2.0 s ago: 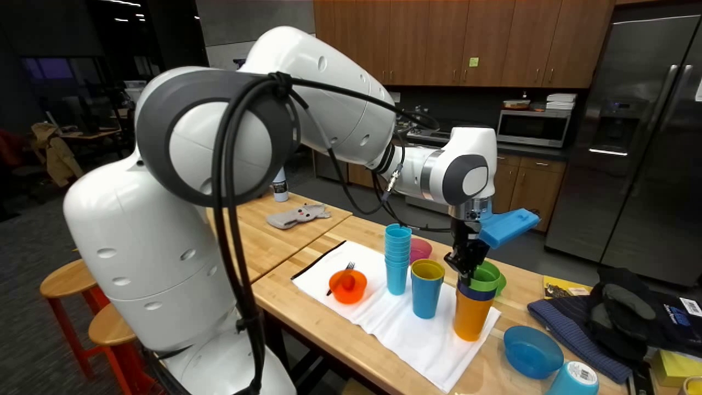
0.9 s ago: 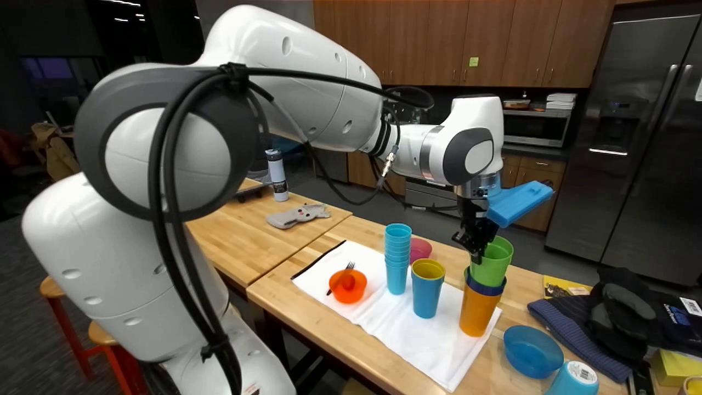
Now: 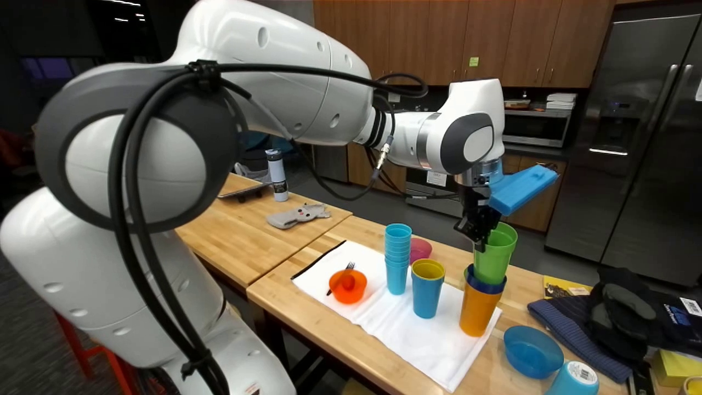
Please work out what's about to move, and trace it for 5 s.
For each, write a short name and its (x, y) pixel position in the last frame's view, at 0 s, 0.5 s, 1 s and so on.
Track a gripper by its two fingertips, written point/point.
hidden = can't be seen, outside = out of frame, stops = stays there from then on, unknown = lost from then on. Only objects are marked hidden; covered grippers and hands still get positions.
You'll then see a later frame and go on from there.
green plastic cup: (493, 256) (488, 250) (484, 245) (480, 241) (469, 243) (439, 246) (414, 251) (408, 251) (418, 251) (440, 242) (443, 235)
gripper: (483, 251)/(482, 252) (483, 245)/(482, 246) (477, 242)/(476, 242) (473, 237)/(472, 238) (465, 234)/(464, 235) (436, 236)/(435, 236) (412, 238)/(412, 239) (405, 239)/(404, 239) (416, 239)/(415, 239) (437, 229)/(436, 230) (439, 223)/(439, 224)

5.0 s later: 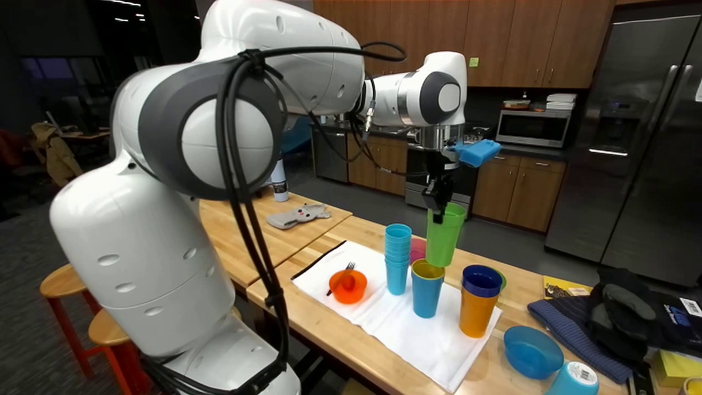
green plastic cup: (443, 235) (434, 224) (432, 216) (432, 196) (414, 183) (392, 183) (380, 193) (375, 208) (374, 221) (371, 230) (373, 241)
gripper: (439, 223)/(439, 224) (429, 213)/(429, 213) (426, 208)/(425, 208) (429, 186)/(428, 187) (407, 175)/(407, 176) (387, 175)/(386, 175) (375, 186)/(375, 186) (371, 202)/(370, 203) (371, 216)/(370, 216) (367, 224)/(367, 224) (368, 234)/(368, 235)

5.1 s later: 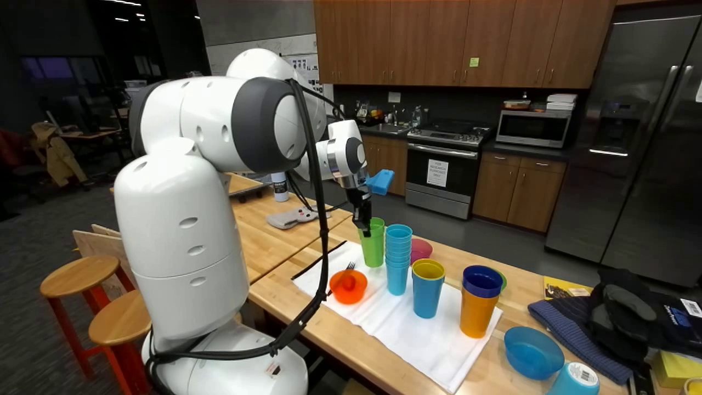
gripper: (369, 236)/(369, 237) (371, 247)/(371, 248) (372, 245)/(370, 250) (375, 242)/(372, 250) (387, 217)/(381, 233) (396, 201)/(389, 221) (434, 228)/(422, 253) (437, 235)/(425, 261) (415, 233)/(416, 255) (426, 218)/(443, 236) (459, 236)/(481, 256)

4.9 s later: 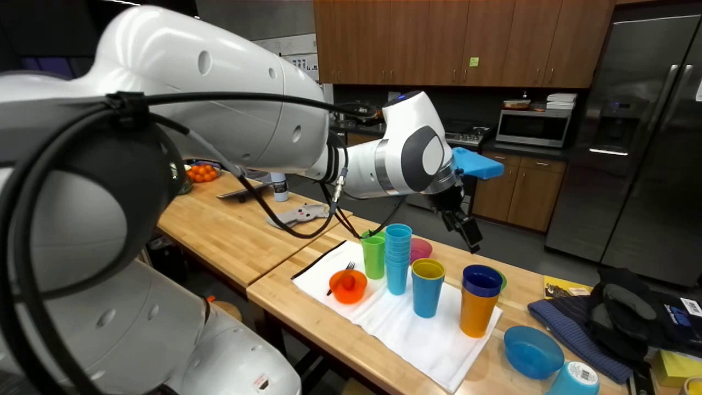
gripper: (454, 232)/(476, 252) (456, 258)/(471, 285) (454, 259)/(469, 286) (456, 267)/(471, 293) (466, 274)/(483, 300) (473, 283)/(489, 311) (480, 271)/(496, 298) (473, 261)/(489, 286) (460, 261)/(476, 284) (473, 253)/(489, 278) (483, 234)/(503, 259)

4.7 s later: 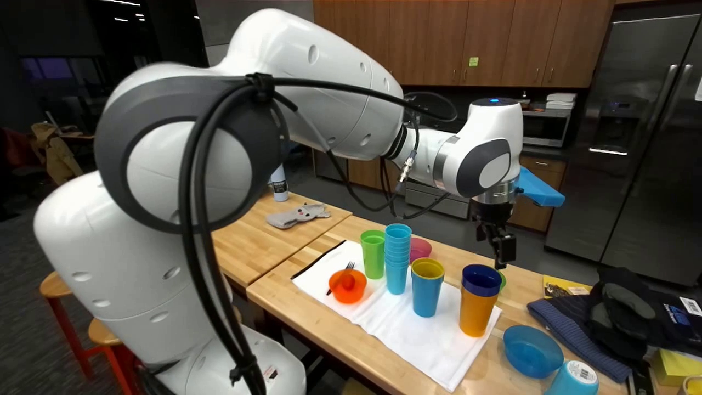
gripper: (482, 243)/(501, 268) (482, 232)/(503, 257) (483, 249)/(502, 275) (481, 265)/(500, 294) (471, 278)/(489, 306) (484, 286)/(504, 315) (479, 271)/(502, 295) (479, 279)/(511, 299) (496, 283)/(530, 306) (495, 284)/(529, 308) (501, 295)/(534, 323)

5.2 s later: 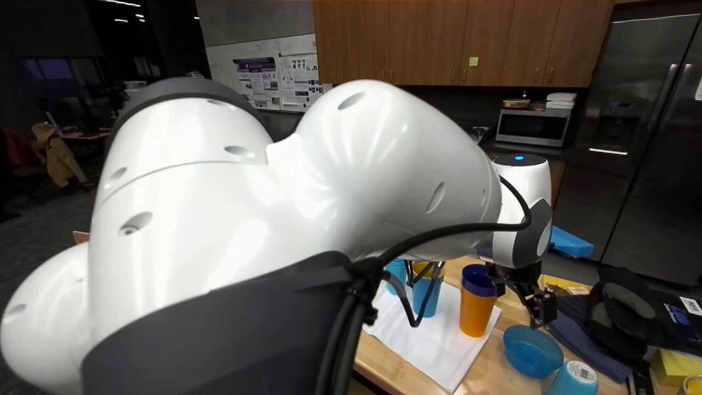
dark blue plastic cup: (478, 298) (478, 298) (478, 298) (478, 298) (478, 298) (476, 295) (471, 289) (472, 285) (474, 270) (473, 244) (467, 230)
orange plastic cup: (477, 306) (477, 306) (477, 306) (477, 306) (477, 306) (475, 303) (470, 295) stops
gripper: (503, 297)/(536, 327) (500, 287)/(533, 316) (489, 274)/(521, 300) (484, 275)/(514, 301) (480, 278)/(507, 303) (478, 281)/(488, 290) (486, 288)/(487, 289) (489, 286)/(490, 287) (491, 269)/(492, 270) (487, 238)/(488, 239) (482, 223)/(483, 224)

